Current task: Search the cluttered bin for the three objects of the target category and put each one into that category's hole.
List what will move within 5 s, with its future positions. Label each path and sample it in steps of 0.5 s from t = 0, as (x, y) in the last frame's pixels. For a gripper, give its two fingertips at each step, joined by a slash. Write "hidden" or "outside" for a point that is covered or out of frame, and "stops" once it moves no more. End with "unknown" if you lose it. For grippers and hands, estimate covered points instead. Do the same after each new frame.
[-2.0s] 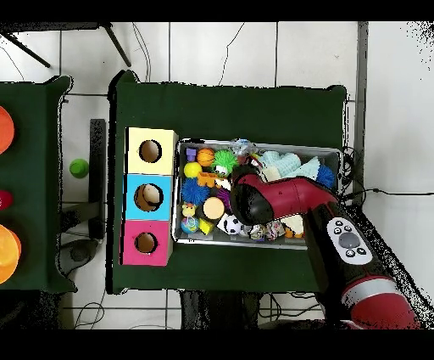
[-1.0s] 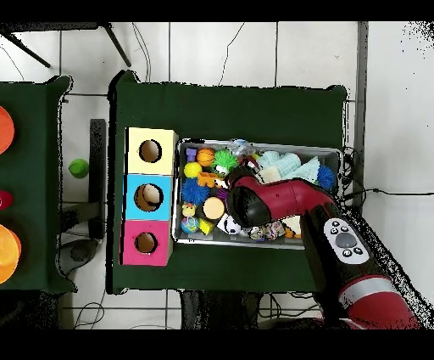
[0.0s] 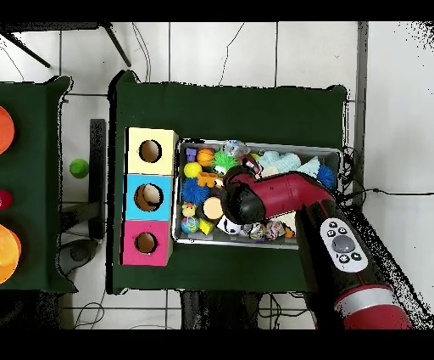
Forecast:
gripper: (236, 169)/(245, 159) (241, 171)/(250, 162) (234, 183)/(244, 173) (230, 187)/(236, 175) (222, 160)/(228, 147) (216, 142)/(222, 129) (218, 136)/(224, 123) (226, 138)/(232, 125) (240, 136)/(248, 123) (250, 129)/(257, 117) (245, 128)/(253, 117)

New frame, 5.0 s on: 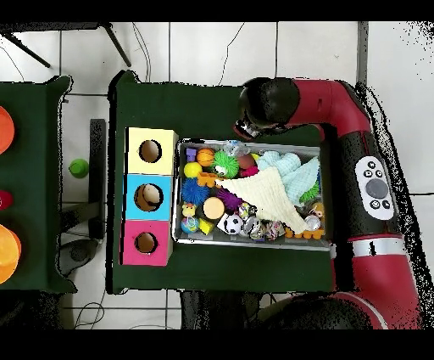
gripper: (247, 128)/(254, 116) (241, 128)/(248, 116) (237, 129)/(244, 117) (236, 127)/(243, 115) (236, 123)/(243, 111) (232, 122)/(239, 111) (233, 123)/(240, 112) (236, 126)/(243, 114) (235, 129)/(241, 117) (231, 129)/(238, 117) (234, 131)/(241, 119)

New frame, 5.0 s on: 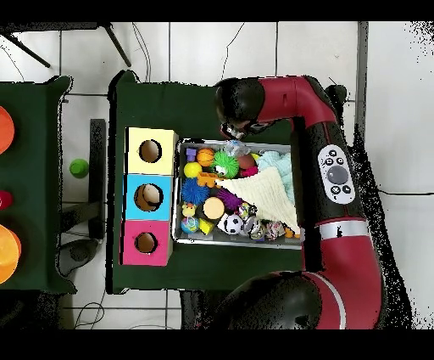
gripper: (235, 132)/(241, 120) (240, 139)/(247, 127) (243, 140)/(250, 128) (252, 141)/(259, 130) (251, 141)/(258, 130) (248, 141)/(255, 130) (247, 146)/(254, 135) (252, 153)/(259, 142) (262, 150)/(270, 140) (258, 147)/(266, 137) (243, 144)/(251, 133)

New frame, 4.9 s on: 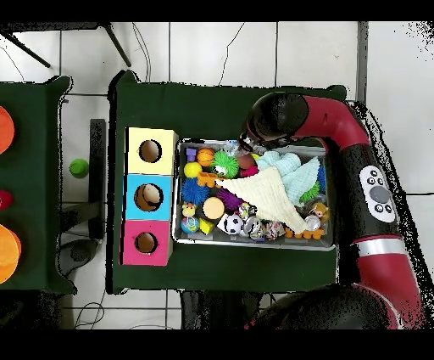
crushed clear plastic bottle: (235, 148) (235, 148) (235, 148) (235, 148) (235, 148) (235, 148) (235, 148) (235, 148) (235, 149) (231, 149) (211, 141)
gripper: (245, 144)/(252, 134) (235, 144)/(242, 133) (234, 145)/(241, 135) (233, 147)/(240, 137) (232, 148)/(239, 137) (232, 149)/(239, 139) (233, 149)/(240, 139) (237, 147)/(239, 145) (237, 147)/(239, 145) (237, 151)/(239, 148) (228, 142)/(230, 139)

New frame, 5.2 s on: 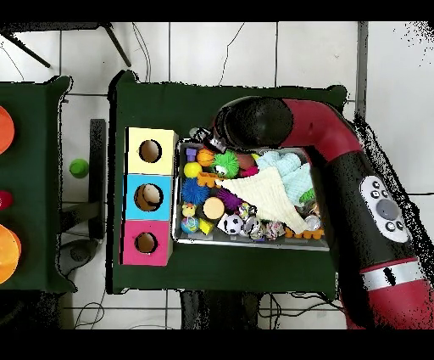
crushed clear plastic bottle: (199, 135) (162, 131) hidden hidden hidden hidden hidden hidden hidden hidden hidden
gripper: (214, 135)/(216, 132) (165, 131)/(166, 128) (128, 148)/(130, 145) (117, 161)/(119, 158) (130, 171)/(132, 167) (143, 169)/(145, 166) (149, 176)/(151, 173) (141, 177)/(143, 174) (139, 180)/(142, 177) (147, 186)/(150, 184) (149, 187)/(151, 184)

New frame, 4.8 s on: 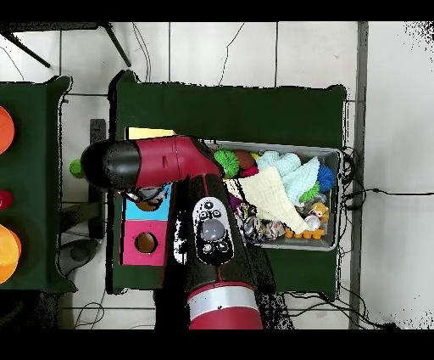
gripper: (150, 187)/(152, 184) (148, 187)/(151, 184) (150, 192)/(152, 189) (145, 200)/(153, 192) (145, 202)/(155, 192) (146, 202)/(156, 192) (156, 195)/(167, 185) (196, 178)/(208, 170) (247, 173)/(261, 166) (261, 176)/(273, 168) (257, 170)/(269, 161)

